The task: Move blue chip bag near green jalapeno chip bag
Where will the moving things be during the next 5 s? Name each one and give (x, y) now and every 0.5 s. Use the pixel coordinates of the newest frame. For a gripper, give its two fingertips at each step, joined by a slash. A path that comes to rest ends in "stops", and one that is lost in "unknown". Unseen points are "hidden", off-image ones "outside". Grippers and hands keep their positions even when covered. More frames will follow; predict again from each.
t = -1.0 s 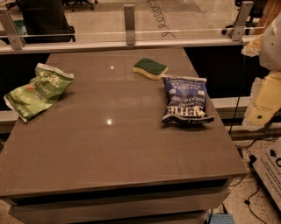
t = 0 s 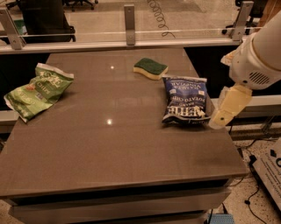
blue chip bag: (186, 100) (186, 100) (186, 100) (185, 100) (184, 98) (181, 93) (175, 82) (173, 75) (162, 67) (128, 57) (100, 59)
robot gripper: (214, 126)/(223, 60) (189, 128)/(202, 69) (177, 128)/(190, 76) (173, 124)/(184, 82) (172, 112)/(179, 84) (170, 99)/(175, 81) (166, 82)/(169, 70) (164, 73)/(167, 62) (154, 64)/(157, 53) (120, 52)/(125, 42) (92, 54)/(97, 44)

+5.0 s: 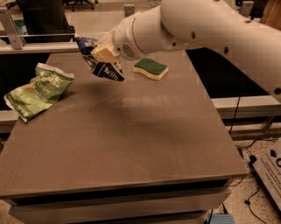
blue chip bag: (100, 59) (81, 67) (69, 75) (65, 84) (63, 89) stops
green jalapeno chip bag: (39, 92) (39, 92) (36, 92) (29, 94) (24, 99) stops
robot gripper: (92, 54)/(97, 44) (72, 61)/(78, 52) (61, 71)/(67, 62) (57, 82)/(63, 73) (54, 91)/(60, 81) (55, 89)/(61, 79) (54, 88)/(65, 74) (52, 92)/(73, 67) (52, 101)/(89, 57) (73, 100)/(103, 53) (100, 100)/(122, 51)

